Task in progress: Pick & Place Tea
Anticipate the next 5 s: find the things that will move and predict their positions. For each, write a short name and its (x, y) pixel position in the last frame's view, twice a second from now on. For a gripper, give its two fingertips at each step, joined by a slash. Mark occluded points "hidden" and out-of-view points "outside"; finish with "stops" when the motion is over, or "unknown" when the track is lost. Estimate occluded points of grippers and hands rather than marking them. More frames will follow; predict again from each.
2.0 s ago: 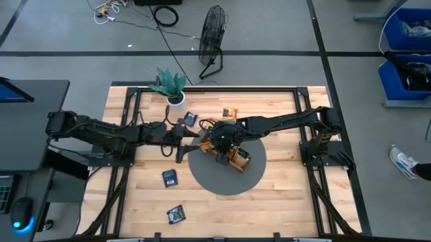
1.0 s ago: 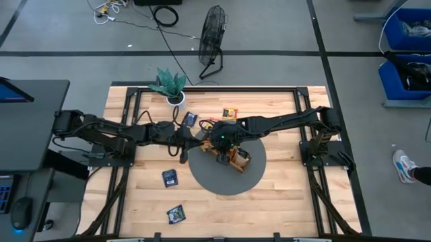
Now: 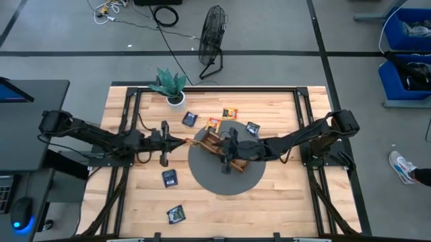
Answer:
yellow tea packet: (193, 142) (190, 144) (190, 144) (190, 143) (191, 143) (197, 141) (214, 137) (225, 141) (231, 145) (231, 149) (230, 149)
robot's right gripper: (210, 152)/(211, 145) (207, 150)/(208, 141) (199, 149)/(200, 140) (196, 149)/(196, 143) (196, 145)/(196, 145) (202, 142)/(202, 142) (221, 135)/(221, 135) (231, 139)/(231, 139) (234, 142)/(234, 142) stops

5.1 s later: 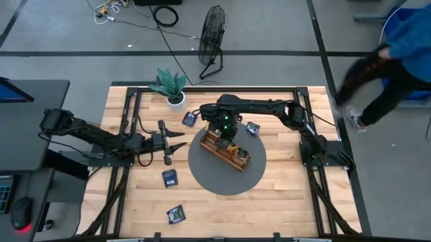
robot's left gripper: (186, 135)/(187, 143) (186, 135)/(187, 143) (186, 135)/(187, 143) (186, 135)/(187, 143) (186, 135)/(187, 143) (185, 129)/(187, 137) (183, 122)/(186, 129) stops
robot's right gripper: (230, 142)/(230, 142) (226, 141)/(227, 138) (206, 137)/(207, 132) (212, 139)/(213, 133) (226, 127)/(228, 121) (234, 107)/(237, 103) (236, 108)/(239, 106) (237, 112)/(240, 110) (236, 117)/(239, 115) (233, 115)/(236, 113) (233, 115)/(235, 113)

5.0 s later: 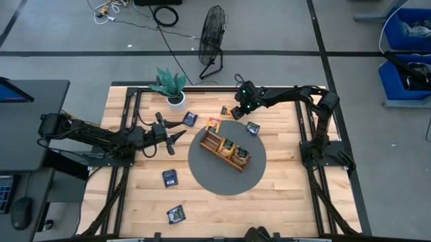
yellow tea packet: (228, 112) (228, 112) (227, 110) (222, 110) (215, 111) (207, 112) (205, 111) (203, 110) (203, 111) (204, 117) (206, 124)
robot's left gripper: (184, 123)/(187, 131) (184, 123)/(187, 130) (184, 123)/(187, 130) (183, 120)/(186, 127) (183, 117)/(186, 123) (187, 114)/(190, 119) (192, 113)/(195, 118) (198, 112)/(202, 118) (200, 116)/(200, 117) (198, 124)/(198, 124) (197, 131)/(197, 131)
robot's right gripper: (233, 115)/(235, 113) (233, 115)/(234, 114) (233, 112)/(233, 112) (229, 111)/(229, 111) (219, 113)/(219, 113) (213, 112)/(213, 112) (210, 109)/(210, 109) (209, 111)/(209, 111) (209, 111)/(209, 111) (216, 118)/(217, 114) (211, 124)/(211, 117)

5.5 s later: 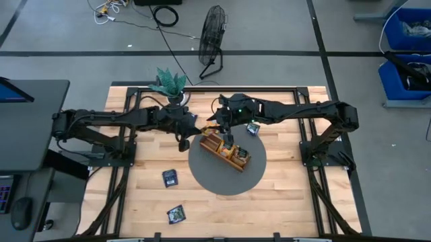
yellow tea packet: (208, 130) (208, 130) (209, 130) (209, 130) (210, 131) (213, 132) (222, 136) (227, 143) (225, 146) stops
robot's left gripper: (201, 133)/(201, 133) (201, 132)/(201, 132) (202, 132)/(202, 132) (202, 132)/(202, 132) (200, 128)/(200, 130) (196, 126)/(196, 128) (191, 127)/(191, 129) stops
robot's right gripper: (208, 127)/(207, 120) (208, 131)/(207, 124) (205, 131)/(205, 124) (205, 128)/(205, 128) (208, 129)/(208, 129) (216, 128)/(216, 128) (225, 130)/(225, 130) (232, 134)/(232, 134) (227, 141)/(227, 141) (226, 143)/(226, 143) (225, 144)/(227, 142)

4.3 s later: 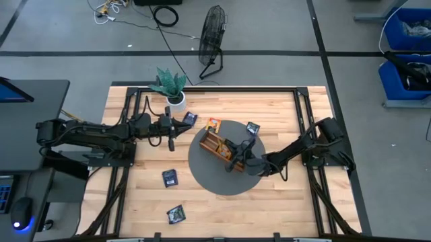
robot's left gripper: (191, 125)/(191, 128) (191, 125)/(191, 128) (191, 125)/(191, 128) (191, 126)/(191, 128) (191, 127)/(191, 129) (191, 127)/(191, 129) (190, 120)/(190, 122) (189, 115)/(189, 117) (196, 113)/(197, 115) (204, 109)/(204, 112) (207, 109)/(209, 114)
robot's right gripper: (226, 143)/(226, 143) (225, 146)/(226, 144) (223, 145)/(225, 142) (223, 143)/(224, 139) (222, 132)/(223, 128) (224, 119)/(226, 114) (216, 120)/(218, 113) (214, 127)/(215, 121) (223, 132)/(224, 124) (231, 135)/(232, 128) (231, 137)/(233, 130)

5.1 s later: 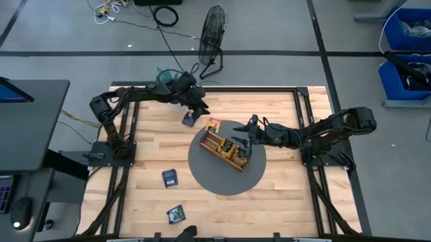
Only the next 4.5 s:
robot's left gripper: (208, 108)/(209, 114) (210, 113)/(211, 118) (209, 116)/(210, 122) (209, 118)/(209, 124) (212, 117)/(212, 124) (211, 120)/(211, 126) (211, 123)/(211, 124) (211, 117)/(211, 119) (209, 114)/(208, 122) (209, 114)/(208, 123)

